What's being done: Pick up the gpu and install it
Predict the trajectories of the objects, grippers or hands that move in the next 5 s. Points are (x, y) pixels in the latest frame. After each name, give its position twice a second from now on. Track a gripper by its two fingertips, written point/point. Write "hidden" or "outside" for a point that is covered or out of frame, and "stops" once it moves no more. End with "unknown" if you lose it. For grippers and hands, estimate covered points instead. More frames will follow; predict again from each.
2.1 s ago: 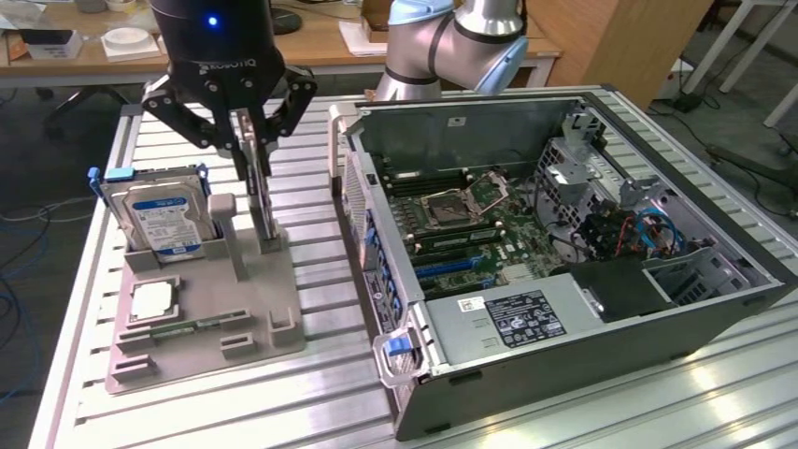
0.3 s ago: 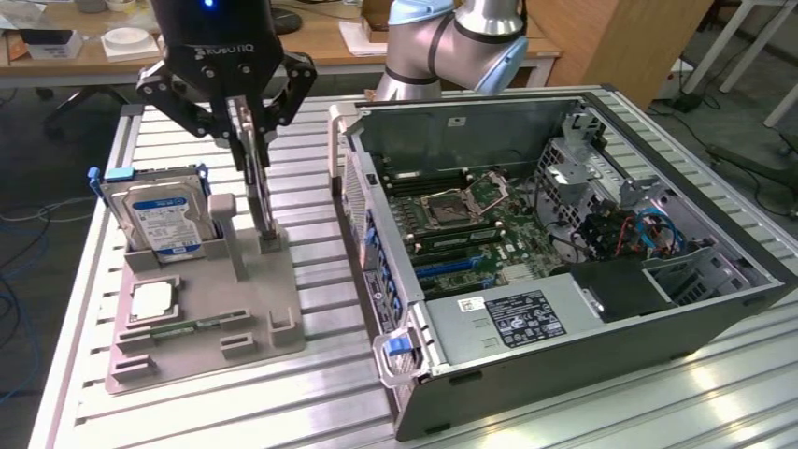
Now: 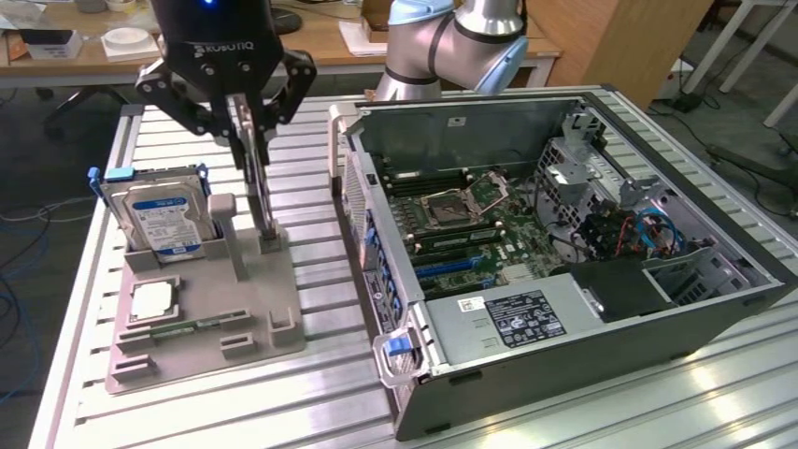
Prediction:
graphics card: (253, 162) (252, 159) (251, 157) (251, 153) (251, 151) (249, 148) (249, 145) (248, 142) (248, 139) (247, 135) (246, 131)
gripper: (262, 167)/(245, 170) (262, 164)/(244, 167) (262, 162)/(244, 165) (261, 160)/(243, 163) (261, 158)/(243, 160) (260, 155)/(242, 158) (260, 153)/(242, 155) (259, 150)/(241, 153) (259, 146)/(240, 149) stops

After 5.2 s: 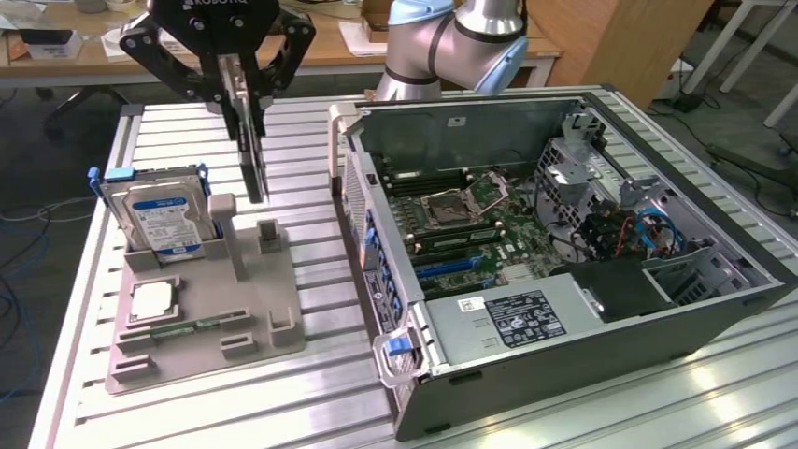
graphics card: (246, 130) (245, 127) (244, 123) (244, 120) (244, 117) (243, 113) (242, 108) (241, 104) (241, 101) (244, 100) (263, 100)
gripper: (258, 139)/(239, 142) (257, 136)/(238, 139) (257, 133)/(238, 136) (256, 130)/(237, 133) (256, 127)/(237, 130) (255, 123)/(236, 126) (254, 120)/(235, 122) (254, 116)/(234, 118) (253, 112)/(234, 115) (257, 112)/(238, 114) (272, 111)/(253, 113)

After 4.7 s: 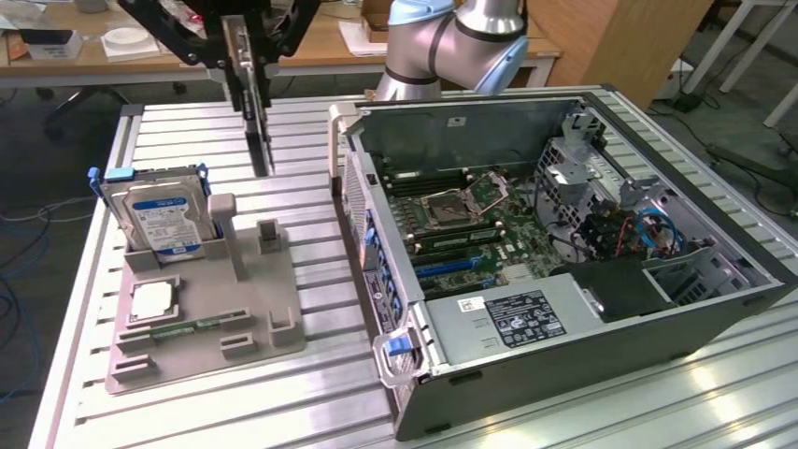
graphics card: (251, 100) (271, 100) (278, 100) (284, 100) (294, 101) (304, 101) (314, 101) (323, 101) (333, 101) (343, 101) (353, 101)
gripper: (263, 111)/(243, 114) (278, 111)/(259, 113) (286, 113)/(267, 115) (290, 113)/(272, 115) (299, 112)/(280, 115) (308, 112)/(289, 115) (317, 112)/(299, 114) (327, 111)/(309, 114) (337, 111)/(319, 113) (346, 110)/(328, 112) (354, 110)/(337, 112)

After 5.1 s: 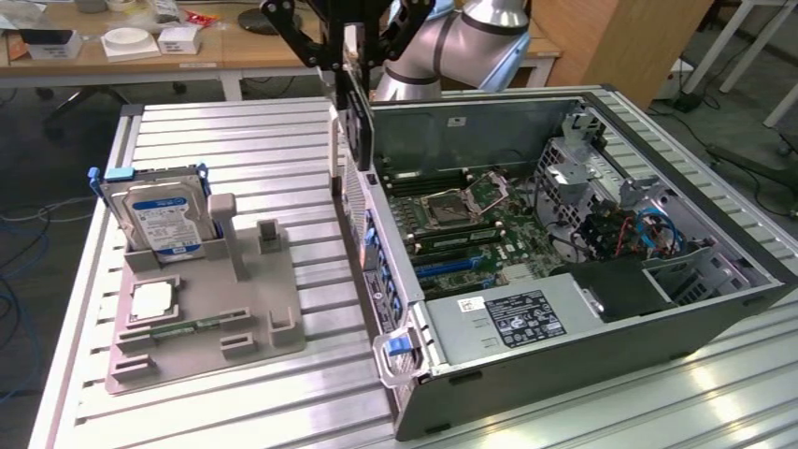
graphics card: (355, 101) (365, 101) (373, 101) (381, 101) (389, 101) (396, 101) (403, 101) (410, 101) (416, 101) (423, 101) (428, 101)
gripper: (356, 110)/(339, 112) (365, 109)/(348, 111) (373, 109)/(356, 111) (381, 108)/(364, 110) (388, 108)/(372, 110) (395, 107)/(379, 109) (401, 107)/(385, 109) (409, 106)/(392, 108) (415, 106)/(399, 108) (420, 105)/(404, 107) (424, 105)/(408, 107)

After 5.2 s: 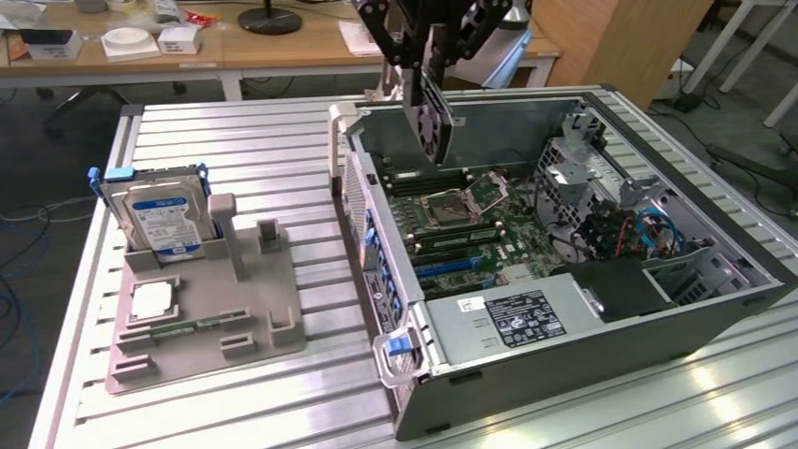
graphics card: (430, 101) (436, 101) (442, 101) (447, 101) (453, 101) (457, 101) (462, 101) (467, 101) (472, 101) (478, 101) (484, 101)
gripper: (426, 105)/(410, 107) (432, 105)/(416, 106) (437, 104)/(422, 106) (442, 104)/(427, 106) (447, 104)/(432, 105) (452, 103)/(437, 105) (457, 103)/(442, 105) (463, 102)/(448, 104) (469, 102)/(454, 104) (476, 102)/(461, 103) (482, 101)/(467, 103)

